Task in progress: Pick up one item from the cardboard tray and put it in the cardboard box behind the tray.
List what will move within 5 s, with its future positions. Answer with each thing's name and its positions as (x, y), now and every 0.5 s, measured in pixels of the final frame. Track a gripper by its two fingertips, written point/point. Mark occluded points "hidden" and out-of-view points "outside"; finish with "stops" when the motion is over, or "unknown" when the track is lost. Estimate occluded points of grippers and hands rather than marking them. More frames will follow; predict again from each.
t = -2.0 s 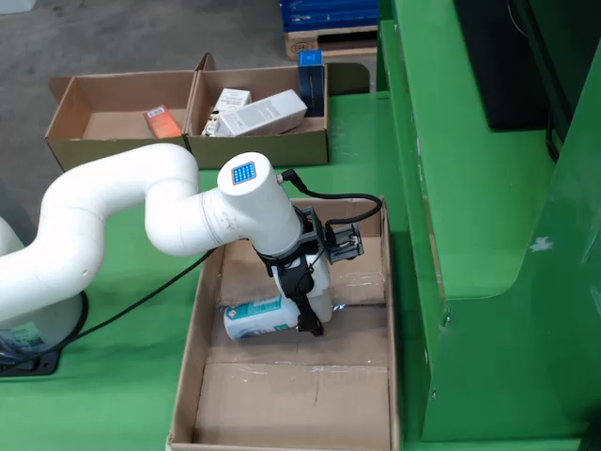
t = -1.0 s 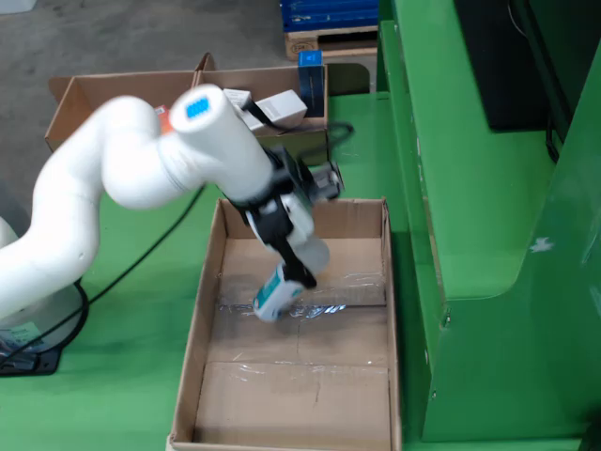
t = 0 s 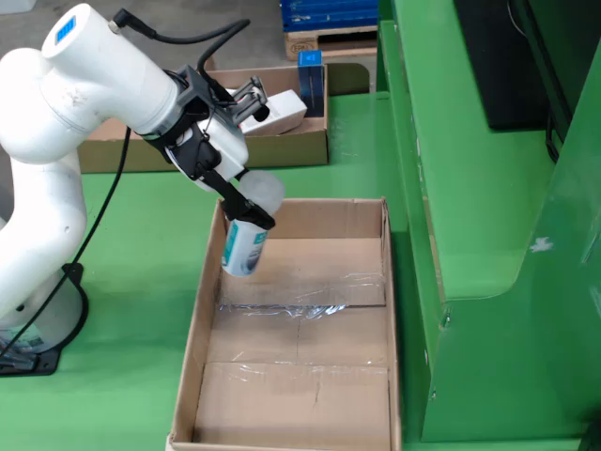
white spray can with teal label: (253, 223) (230, 232) (234, 194) (210, 168) (188, 128) (162, 107) (147, 98) (148, 91) (150, 84) (151, 77) (152, 70)
robot's right gripper: (259, 188)/(268, 216) (238, 190)/(253, 210) (231, 157)/(250, 170) (201, 134)/(223, 141) (172, 98)/(197, 100) (139, 69)/(165, 68) (123, 91)/(148, 85) (116, 81)/(140, 74) (120, 69)/(143, 61) (132, 56)/(153, 46) (135, 46)/(157, 40)

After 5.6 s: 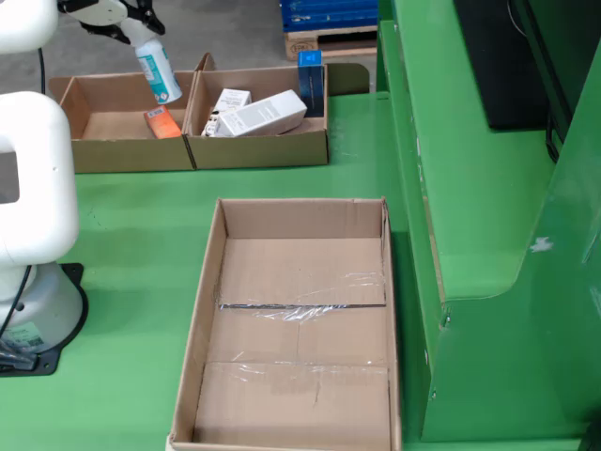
white spray can with teal label: (154, 61) (154, 61) (154, 61) (163, 66) (178, 74) stops
robot's right gripper: (130, 43)/(153, 37) (130, 43)/(153, 37) (128, 43)/(154, 37) (116, 43)/(160, 32) (105, 41)/(162, 27) (105, 41)/(162, 27) (105, 41)/(162, 27) (105, 41)/(162, 27) (118, 37)/(176, 25) (125, 34)/(186, 39) (138, 44)/(198, 65)

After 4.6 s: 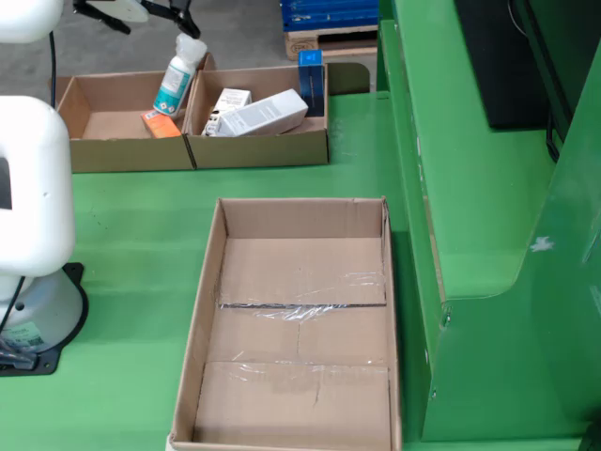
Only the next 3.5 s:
robot's right gripper: (130, 34)/(190, 43) (137, 48)/(197, 72) (104, 72)/(173, 101) (102, 116)/(169, 156) (112, 159)/(177, 209) (117, 184)/(167, 251) (113, 210)/(144, 293) (100, 240)/(107, 337)

